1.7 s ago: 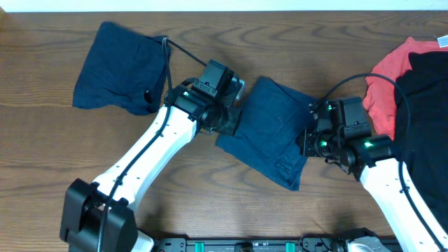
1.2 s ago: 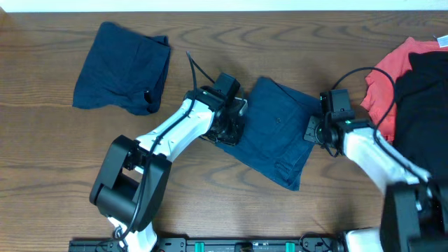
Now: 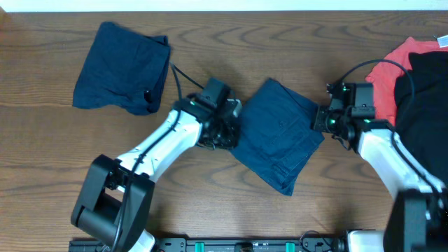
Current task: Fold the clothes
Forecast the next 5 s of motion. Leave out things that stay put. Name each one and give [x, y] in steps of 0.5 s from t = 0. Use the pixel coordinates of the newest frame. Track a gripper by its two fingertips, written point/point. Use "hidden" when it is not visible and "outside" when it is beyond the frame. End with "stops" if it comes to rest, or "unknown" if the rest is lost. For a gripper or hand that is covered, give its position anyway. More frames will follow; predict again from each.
folded navy shorts: [277, 135] [271, 139] [266, 142] [266, 143] [268, 143] [255, 128] [183, 76] [109, 48] [123, 60] [131, 66] [132, 66]
robot's left gripper: [236, 143]/[238, 143] [226, 130]/[228, 131] [200, 120]/[220, 121] [210, 142]/[229, 141] [241, 154]/[257, 154] [243, 155]/[245, 155] [171, 56]/[173, 56] [117, 52]/[118, 51] [129, 87]/[136, 76] [107, 79]/[114, 76] [119, 77]/[120, 76]
robot's right gripper: [313, 115]/[313, 115] [305, 145]/[305, 145] [301, 153]/[301, 153] [296, 144]/[296, 144] [295, 145]/[295, 145] [295, 149]/[295, 149] [305, 125]/[305, 125] [304, 126]/[304, 126] [303, 127]/[303, 127] stops

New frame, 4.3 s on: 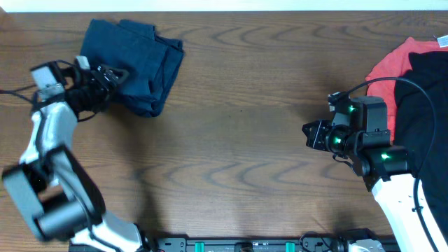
robot's left gripper: [117, 87]/[128, 72] [114, 71]/[114, 70] [123, 89]/[124, 89] [95, 74]/[112, 70] [119, 148]/[156, 146] [114, 144]/[153, 141] stops
robot's right gripper: [303, 128]/[303, 128] [303, 129]/[303, 129] [303, 131]/[303, 131] [308, 130]/[308, 130] [312, 113]/[347, 106] [310, 128]/[348, 119] [320, 113]/[364, 96] [308, 146]/[346, 129] [307, 152]/[343, 137] stops

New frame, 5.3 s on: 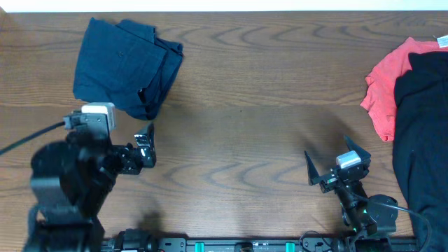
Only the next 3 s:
robot's left gripper: [108, 118]/[151, 122] [122, 136]/[160, 141] [127, 138]/[164, 143] [134, 140]/[168, 145] stops

